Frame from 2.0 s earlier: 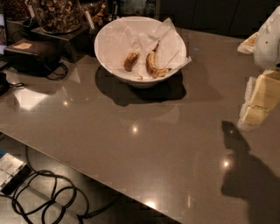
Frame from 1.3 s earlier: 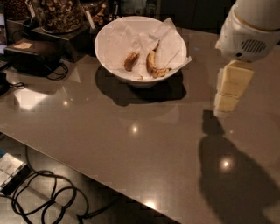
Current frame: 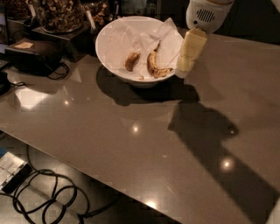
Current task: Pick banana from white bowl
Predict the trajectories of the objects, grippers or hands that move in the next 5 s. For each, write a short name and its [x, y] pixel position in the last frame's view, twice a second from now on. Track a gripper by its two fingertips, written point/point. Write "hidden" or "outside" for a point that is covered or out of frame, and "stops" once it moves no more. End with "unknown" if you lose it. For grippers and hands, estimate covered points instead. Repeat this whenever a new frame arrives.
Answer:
robot gripper: [180, 76]/[189, 31] [169, 72]/[180, 31] [158, 68]/[170, 30] [150, 65]/[165, 30] [147, 62]/[167, 33] [144, 62]/[168, 36] [144, 63]/[168, 39] [145, 64]/[167, 43] [145, 66]/[167, 46] [146, 67]/[167, 48] [146, 68]/[166, 51]

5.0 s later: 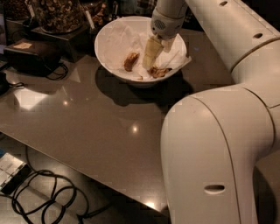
robot gripper: [146, 68]/[166, 51] [146, 69]/[165, 54] [146, 70]/[164, 56] [146, 71]/[162, 58] [147, 72]/[161, 61] [147, 73]/[161, 62] [148, 75]/[160, 65] [148, 75]/[159, 66] [148, 76]/[158, 67] [150, 75]/[157, 67] [149, 73]/[156, 65]

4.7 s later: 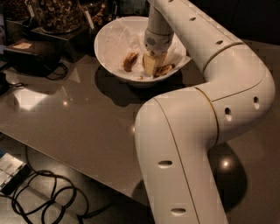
overripe banana with stem: [154, 67] [153, 62] [152, 60] [151, 60] [151, 59] [149, 60] [148, 67] [143, 68] [137, 72] [130, 76] [123, 80]
robot gripper: [150, 75]/[157, 67] [149, 71]/[155, 64] [148, 70]/[154, 62] [147, 70]/[153, 62] [147, 70]/[152, 62] [145, 72]/[151, 63] [144, 79]/[150, 69] [141, 81]/[146, 71] [136, 86]/[141, 74] [129, 91]/[135, 78] [123, 97]/[129, 82]

